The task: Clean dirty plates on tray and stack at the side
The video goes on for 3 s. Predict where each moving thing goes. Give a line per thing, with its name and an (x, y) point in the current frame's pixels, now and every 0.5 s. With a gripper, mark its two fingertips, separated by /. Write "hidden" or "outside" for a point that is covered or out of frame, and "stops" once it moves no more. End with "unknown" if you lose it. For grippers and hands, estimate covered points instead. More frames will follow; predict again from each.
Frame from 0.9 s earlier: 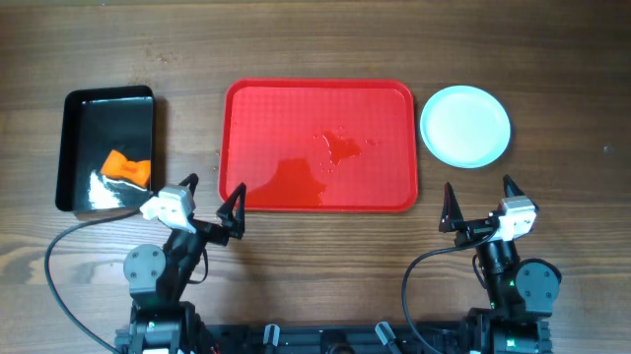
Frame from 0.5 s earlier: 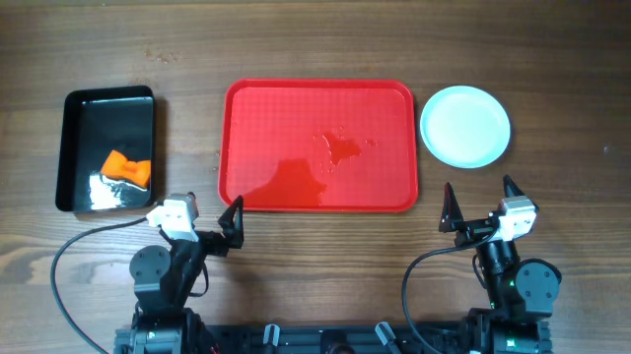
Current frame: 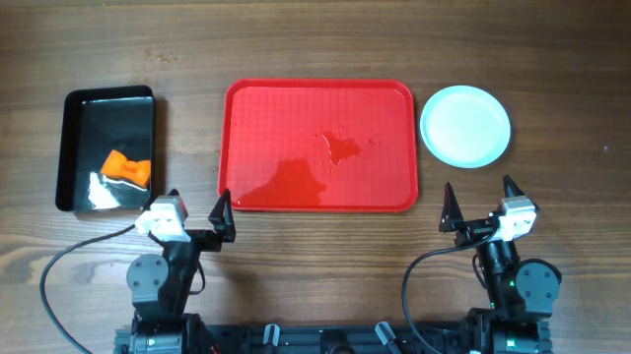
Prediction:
robot's left gripper: (179, 191)/(225, 190) (168, 188)/(216, 186) stops

